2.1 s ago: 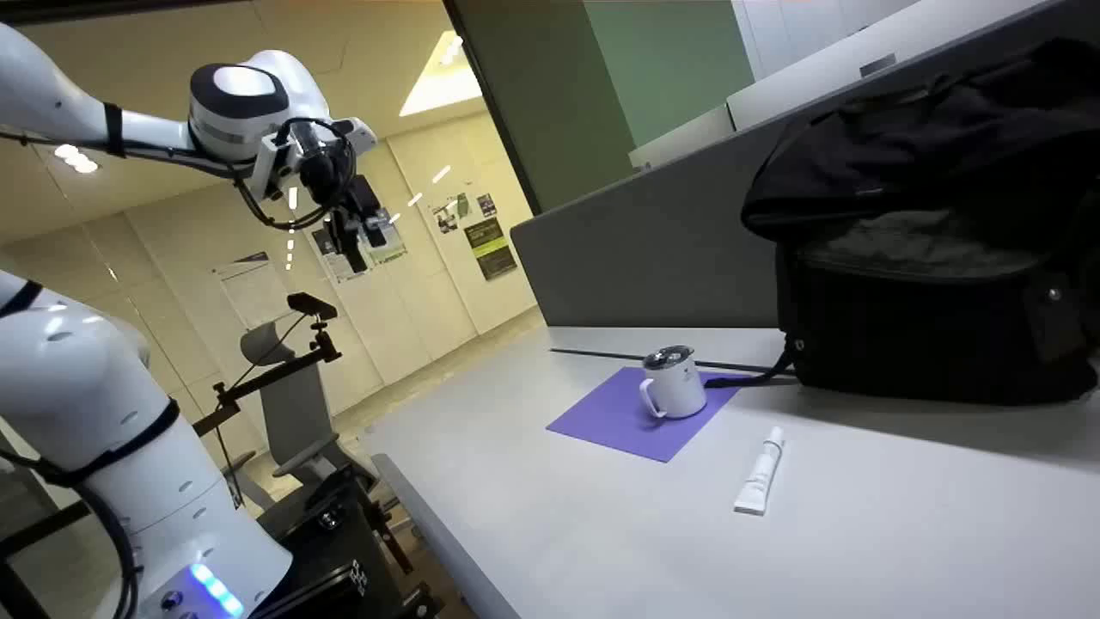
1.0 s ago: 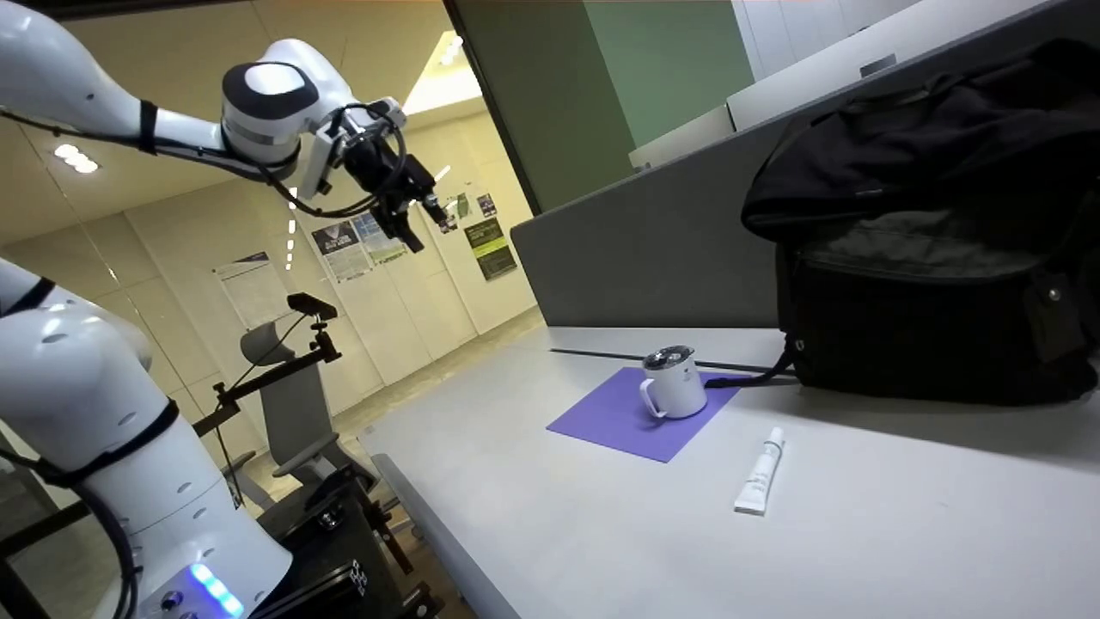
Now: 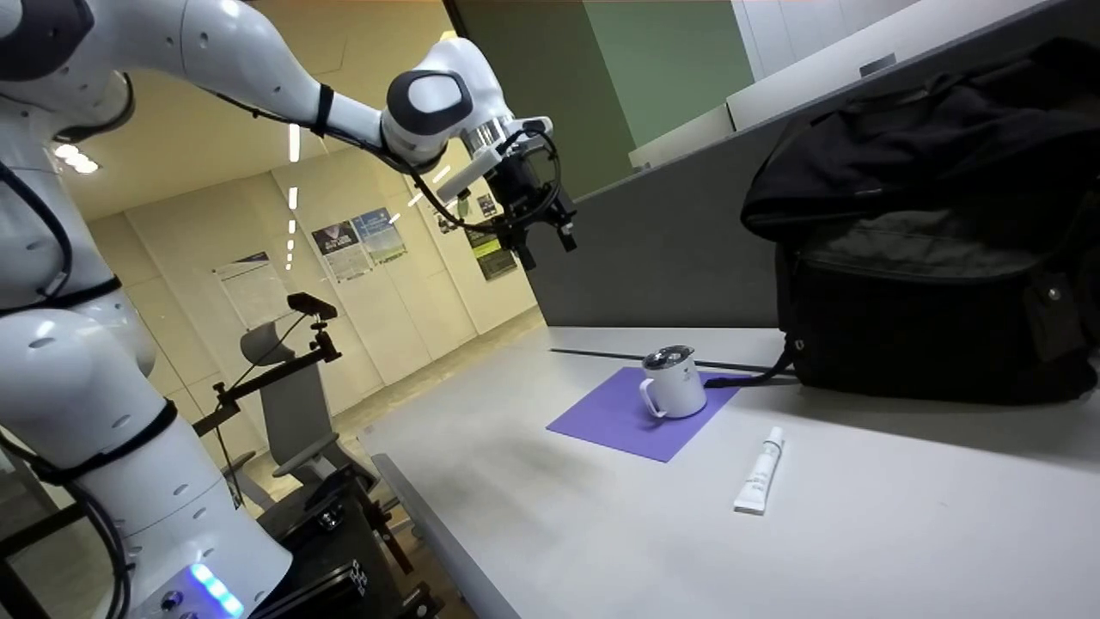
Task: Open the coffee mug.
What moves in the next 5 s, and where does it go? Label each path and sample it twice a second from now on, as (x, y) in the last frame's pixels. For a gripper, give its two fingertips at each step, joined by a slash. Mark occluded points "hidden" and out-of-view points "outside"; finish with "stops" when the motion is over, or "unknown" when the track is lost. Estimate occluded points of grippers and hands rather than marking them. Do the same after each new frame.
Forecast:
gripper: (572, 250)/(535, 268) (572, 250)/(535, 268) (626, 267)/(590, 284) (646, 315)/(630, 319) (636, 321)/(636, 321) (636, 323)/(636, 323) (637, 324)/(637, 324) (638, 326)/(637, 326) (638, 327)/(637, 327) (641, 339)/(641, 339) (645, 350)/(645, 350)

